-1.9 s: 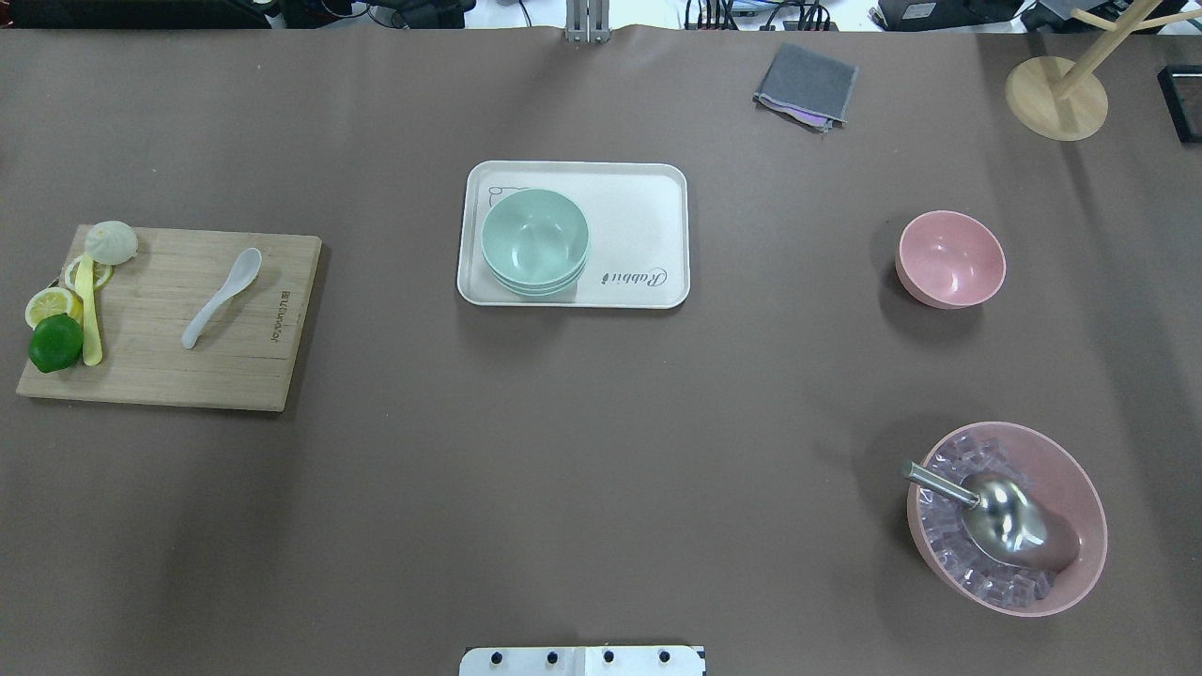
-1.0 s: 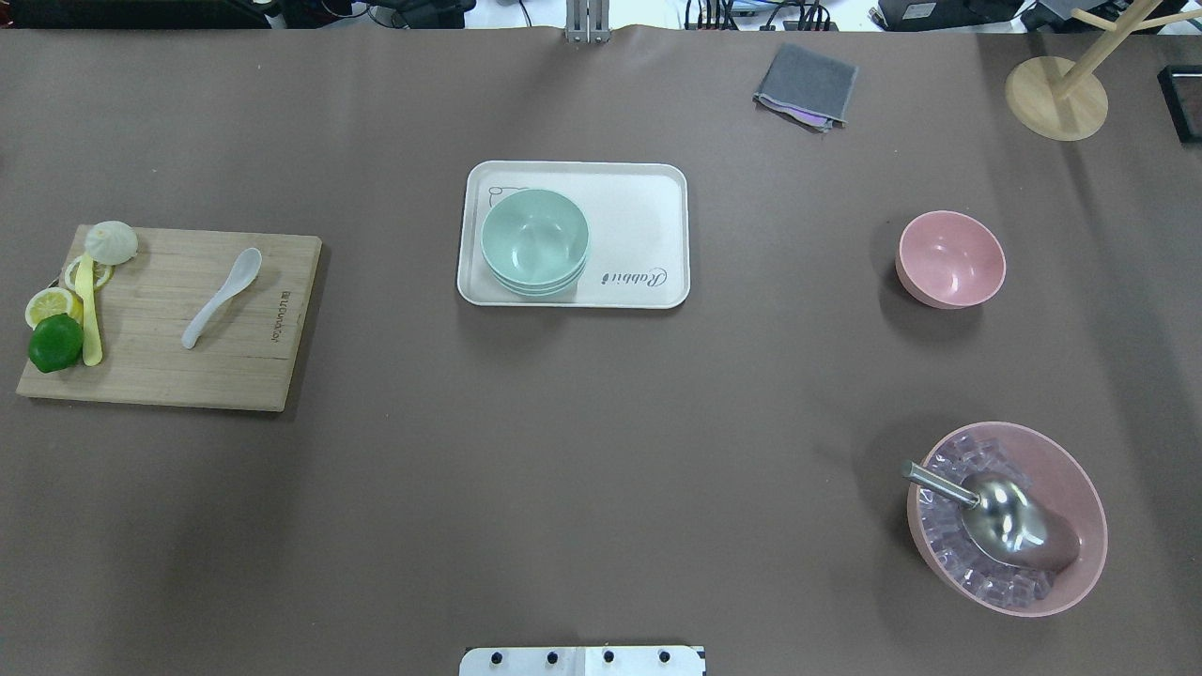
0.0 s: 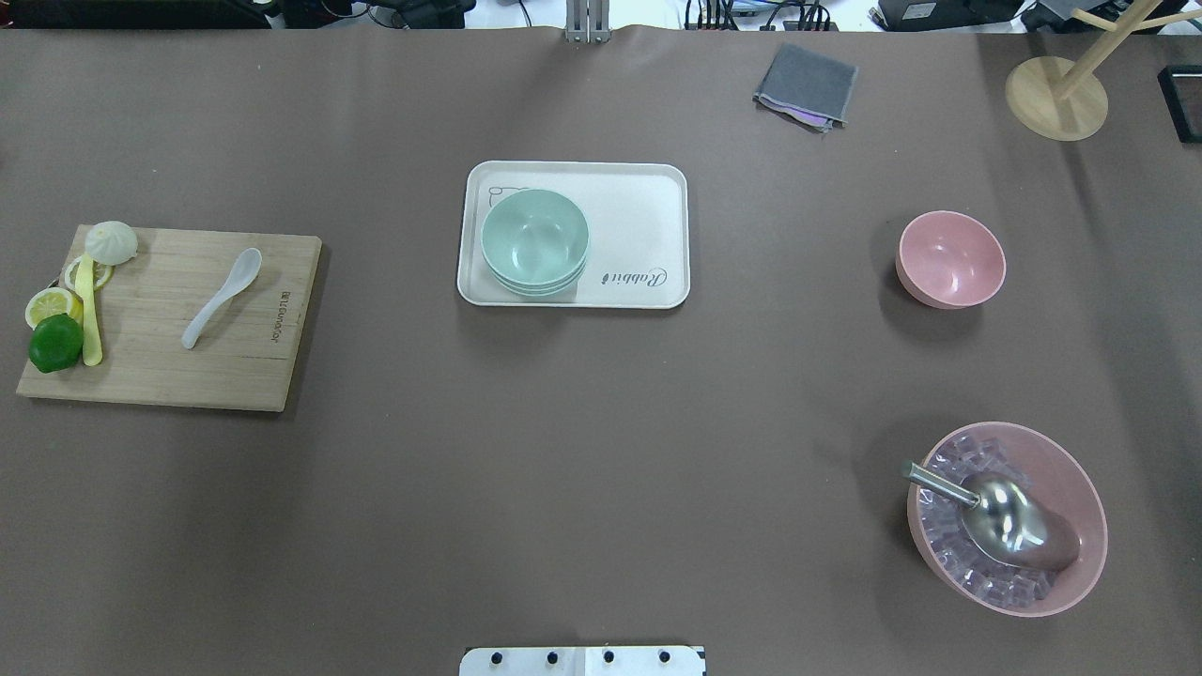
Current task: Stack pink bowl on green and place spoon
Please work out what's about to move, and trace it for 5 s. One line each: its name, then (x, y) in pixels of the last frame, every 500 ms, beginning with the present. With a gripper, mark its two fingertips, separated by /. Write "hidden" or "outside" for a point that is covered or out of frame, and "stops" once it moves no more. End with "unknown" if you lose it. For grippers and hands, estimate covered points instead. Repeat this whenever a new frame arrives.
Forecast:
small pink bowl: (950, 259) (950, 259) (950, 259) (950, 259) (950, 259) (952, 259) (943, 256) (918, 241) (854, 215) (723, 200) (598, 202)
robot's left gripper: outside outside outside outside/(20, 160) stops
robot's right gripper: outside outside (1171, 233)/outside (1030, 256)/(1096, 253) (984, 265)/(1032, 265) (987, 269)/(1007, 269) (990, 266)/(994, 266) (951, 231)/(954, 231) (829, 167)/(832, 168) (729, 185)/(732, 185) (628, 204)/(632, 205)

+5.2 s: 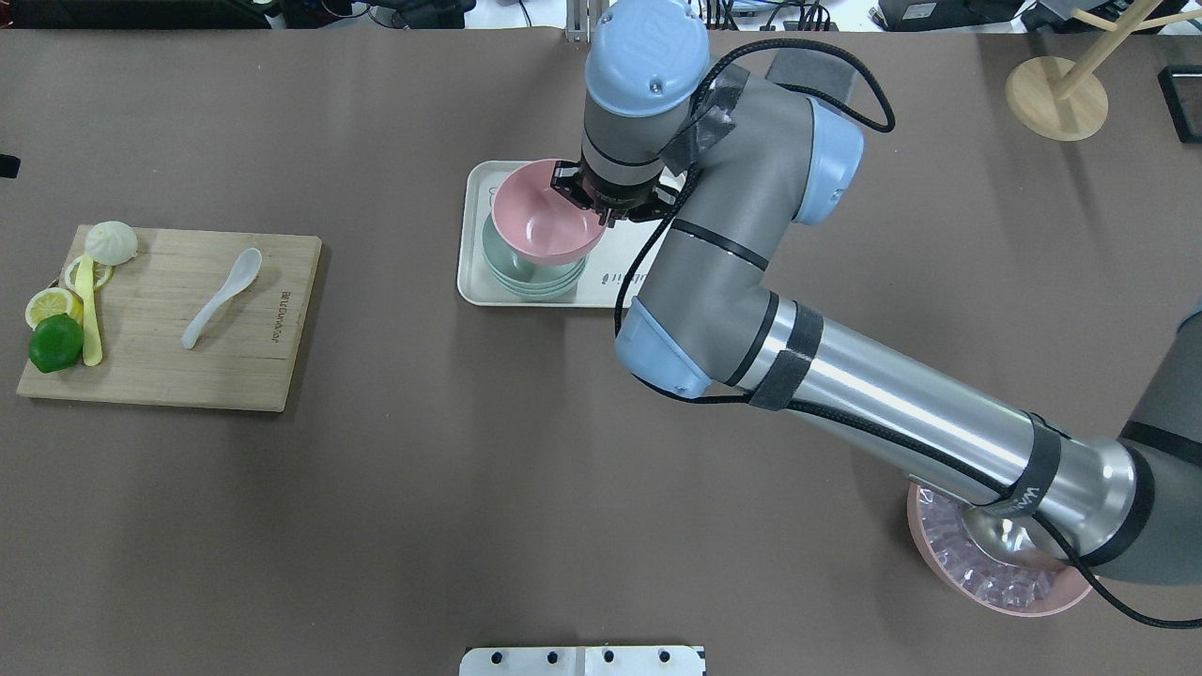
small pink bowl: (548, 212) (524, 226) stops
robot's left gripper: outside/(23, 170) outside/(22, 172) outside/(22, 171) outside/(23, 171) outside/(22, 171) outside/(22, 171) outside/(22, 171) outside/(22, 172) outside/(29, 166) (57, 150)/(114, 174) (161, 204)/(217, 227)
robot's right gripper: (606, 217)/(609, 218) (576, 234)/(580, 235) (577, 227)/(580, 228) (580, 231)/(583, 231) (578, 232)/(581, 233) (576, 233)/(580, 234) (577, 234)/(580, 235) (575, 231)/(580, 233) (562, 208)/(621, 220) (665, 184)/(736, 190) (828, 153)/(898, 145)

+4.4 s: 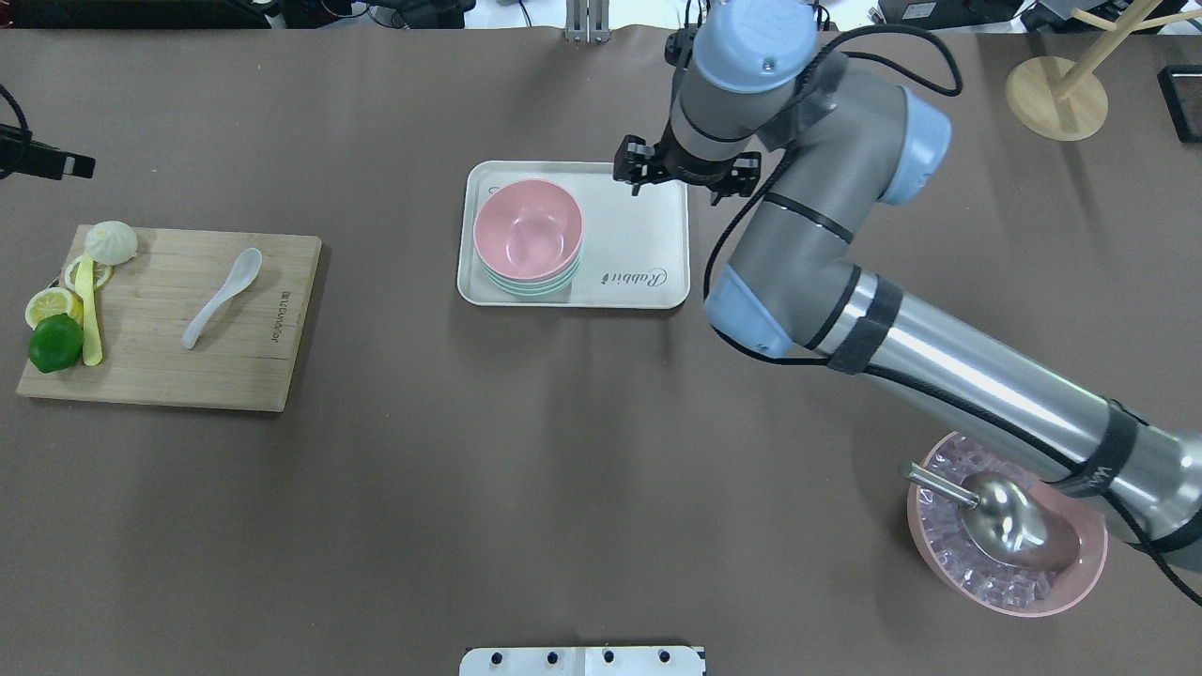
white spoon: (223, 295) (223, 295) (223, 295) (223, 295) (223, 295) (223, 295) (224, 294) (235, 288) (293, 253) (360, 225) (457, 225)
robot's left gripper: (27, 141)/(85, 167) (151, 193)/(208, 217) (182, 234)/(234, 258) (186, 265)/(236, 290) (177, 289)/(219, 310) (199, 308)/(223, 321) (209, 318)/(230, 330) (217, 323)/(226, 328) (249, 301)/(258, 307) (337, 253)/(347, 257) (438, 250)/(449, 253)
robot's right gripper: (633, 190)/(704, 199) (791, 160)/(862, 155) (962, 151)/(1030, 141) (1128, 185)/(1199, 183) outside outside outside outside outside outside outside

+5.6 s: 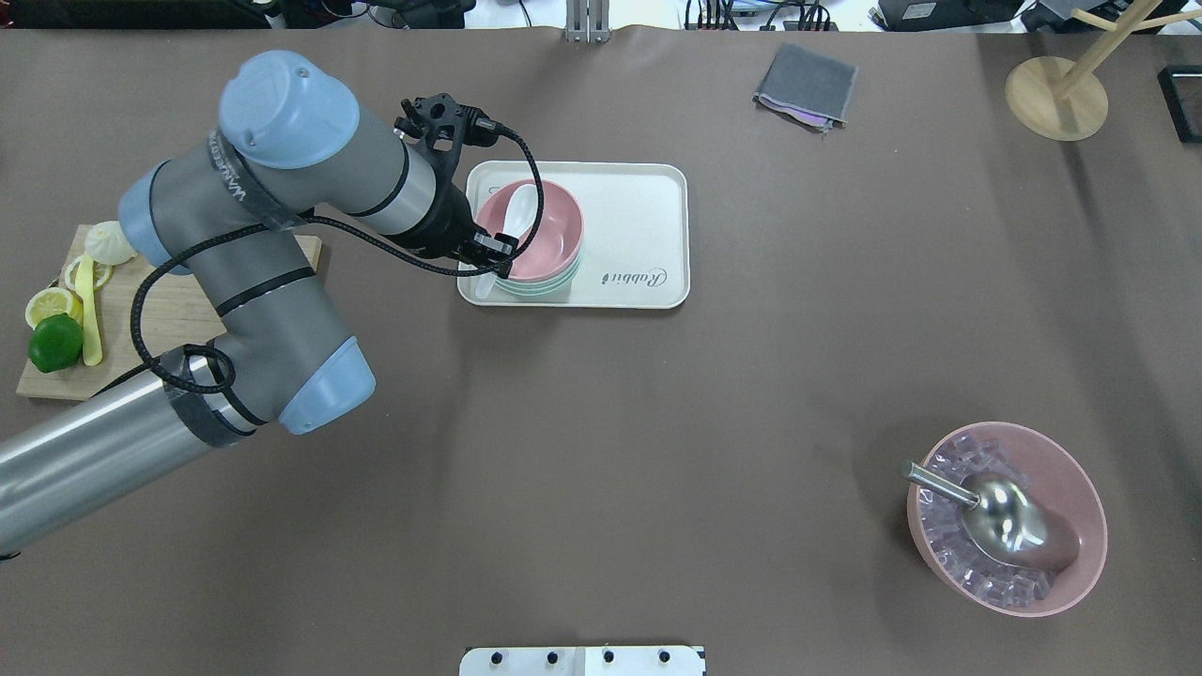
white spoon: (509, 233) (520, 227) (529, 223) (523, 244) (518, 261) stops
robot's left gripper: (502, 262)/(514, 266) (516, 251)/(527, 254) (512, 251)/(527, 255) (493, 240)/(540, 253) (336, 184)/(395, 202) (121, 147)/(177, 173) outside/(20, 189) outside outside outside outside

